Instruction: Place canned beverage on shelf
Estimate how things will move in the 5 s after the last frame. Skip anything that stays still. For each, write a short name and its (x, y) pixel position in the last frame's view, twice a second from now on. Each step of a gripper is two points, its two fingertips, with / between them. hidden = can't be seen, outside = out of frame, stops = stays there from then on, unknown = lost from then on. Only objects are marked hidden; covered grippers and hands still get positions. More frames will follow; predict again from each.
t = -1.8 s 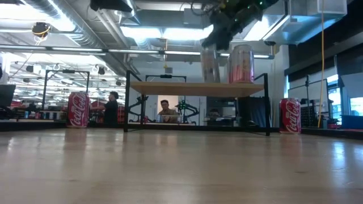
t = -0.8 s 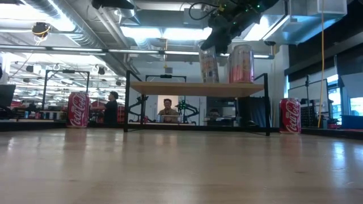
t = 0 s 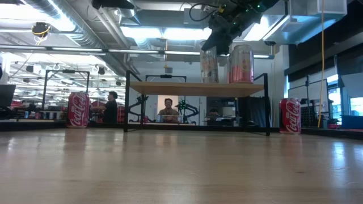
robot's left gripper: (135, 8)/outside outside outside outside outside (34, 11)/outside (73, 9)/outside (102, 2)/outside (106, 1)/outside outside outside
robot's right gripper: (203, 49)/(205, 57) (205, 37)/(208, 44) (194, 2)/(195, 15) outside outside outside/(246, 8) outside/(267, 1) outside outside outside outside

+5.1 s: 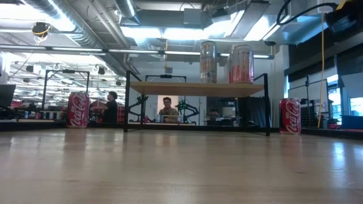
slim silver Celsius can: hidden hidden (357, 91) (291, 60) (265, 81) (266, 92) (271, 96) stops
robot's right gripper: outside outside outside (305, 24)/(293, 39) (276, 51)/(258, 59) (279, 63)/(258, 70) (285, 53)/(255, 65) (278, 12)/(266, 28) outside/(286, 29) (279, 40)/(273, 59) (261, 61)/(261, 73)

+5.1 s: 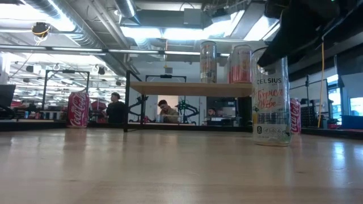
slim silver Celsius can: (271, 96) (271, 81) (239, 32) (217, 30) (213, 52) (213, 57) stops
robot's right gripper: (259, 65)/(259, 76) (258, 59)/(258, 66) outside/(233, 10) (212, 3)/(215, 12) (209, 37)/(212, 42) (207, 43)/(211, 48) (209, 34)/(214, 40) (240, 8)/(246, 17) (273, 42)/(286, 43) (276, 72)/(292, 70) (281, 86)/(297, 81)

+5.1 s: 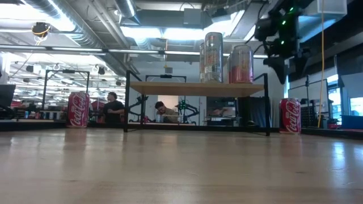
red Coca-Cola can: (78, 110) (78, 110) (78, 110) (78, 110) (78, 110) (78, 110) (78, 110) (83, 110) (87, 110) (89, 110) (90, 109)
robot's left gripper: outside (128, 6)/outside (117, 39)/(131, 32) (88, 66)/(105, 70) (78, 82)/(91, 91) (79, 88)/(93, 96) (75, 93)/(89, 102) (80, 99)/(95, 104) (82, 102)/(98, 105) (75, 110)/(91, 113) (80, 111)/(94, 114)
robot's right gripper: (283, 83)/(298, 78) (270, 45)/(285, 50) (258, 7)/(266, 24) outside/(258, 10) stops

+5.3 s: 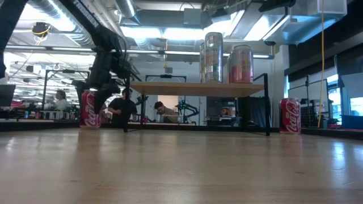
red Coca-Cola can: (91, 108) (92, 75) (94, 42) (98, 38) (102, 54) (101, 71) (100, 89) (99, 99) stops
robot's left gripper: (83, 109)/(94, 111) (83, 82)/(92, 81) (86, 50)/(92, 43) (99, 32)/(104, 16) (88, 83)/(93, 74) (87, 107)/(93, 104) (93, 96)/(102, 92) (107, 38)/(113, 21) outside (104, 41)/(116, 32) (105, 63)/(118, 52)
robot's right gripper: outside/(259, 12) outside/(260, 15) outside/(262, 15) outside (292, 18)/(275, 43) (292, 19)/(275, 44) (293, 20)/(275, 44) (295, 19)/(277, 44) (296, 18)/(277, 44) (296, 19)/(276, 43) (293, 16)/(274, 41)

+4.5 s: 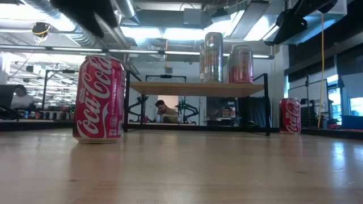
red Coca-Cola can: (99, 99) (99, 99) (100, 99) (105, 98) (152, 47) (181, 33) (184, 63) (184, 65) stops
robot's left gripper: (104, 41)/(116, 32) (105, 63)/(118, 52) (103, 86)/(117, 77) (115, 90)/(126, 82) (175, 9)/outside (182, 29)/(188, 21) (185, 60)/(191, 53) (187, 64)/(191, 59) (187, 65)/(192, 59) (186, 62)/(192, 57) (176, 33)/(182, 25)
robot's right gripper: (296, 19)/(276, 43) (293, 16)/(274, 41) (290, 16)/(272, 41) (290, 15)/(272, 41) outside/(272, 5) outside/(266, 10) (266, 12)/(267, 31) (264, 13)/(266, 32) (264, 13)/(266, 32) (265, 13)/(266, 32) (261, 29)/(270, 41)

